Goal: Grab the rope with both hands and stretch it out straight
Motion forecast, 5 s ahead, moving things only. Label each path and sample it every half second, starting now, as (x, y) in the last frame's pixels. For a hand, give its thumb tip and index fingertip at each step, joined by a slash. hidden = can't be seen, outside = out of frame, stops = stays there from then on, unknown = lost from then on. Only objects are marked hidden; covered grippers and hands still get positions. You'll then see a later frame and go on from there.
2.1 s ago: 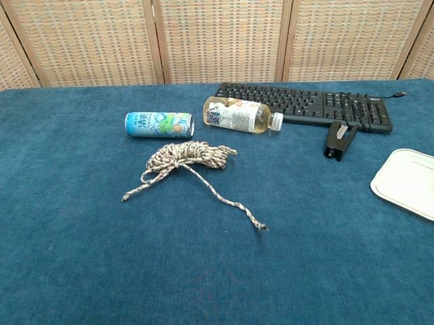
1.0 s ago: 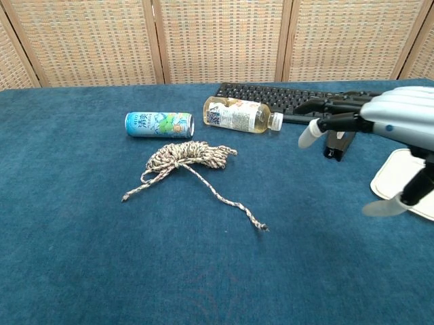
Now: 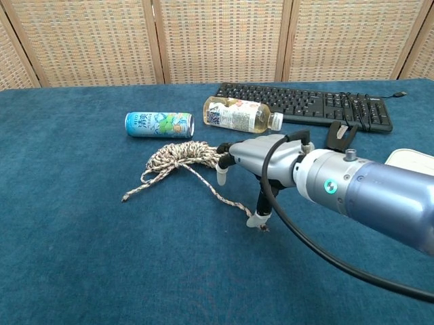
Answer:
left robot hand: outside outside outside outside outside outside outside outside (23, 184)/(45, 135) (56, 189)/(72, 148) (111, 197)/(118, 168)
right robot hand: (248, 224)/(221, 185) (244, 221)/(225, 185) (240, 219)/(228, 188) (241, 210)/(234, 188) (242, 203)/(238, 189) (242, 201)/(241, 195) (243, 201)/(242, 197) (246, 193)/(243, 189) (248, 187)/(244, 183) (250, 186)/(245, 182) (252, 184)/(248, 182)

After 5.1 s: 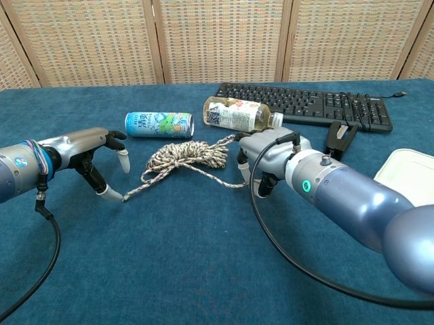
left robot hand: (122, 199)/(127, 172) (133, 198)/(135, 177) (136, 195)/(138, 180) (135, 186)/(137, 179) (135, 181)/(137, 178) (135, 176)/(137, 173) (121, 161)/(123, 158) (88, 139)/(91, 135) (43, 127)/(45, 124) (21, 128)/(23, 125) (22, 143)/(24, 103)
right robot hand: (253, 184)/(248, 181) (255, 186)/(250, 183) (256, 184)/(252, 182) (257, 185)/(252, 183) (258, 185)/(253, 182) (258, 185)/(253, 183) (261, 179)/(257, 175) (276, 163)/(274, 159) (316, 150)/(313, 146) (339, 150)/(336, 146) (345, 159)/(326, 120)

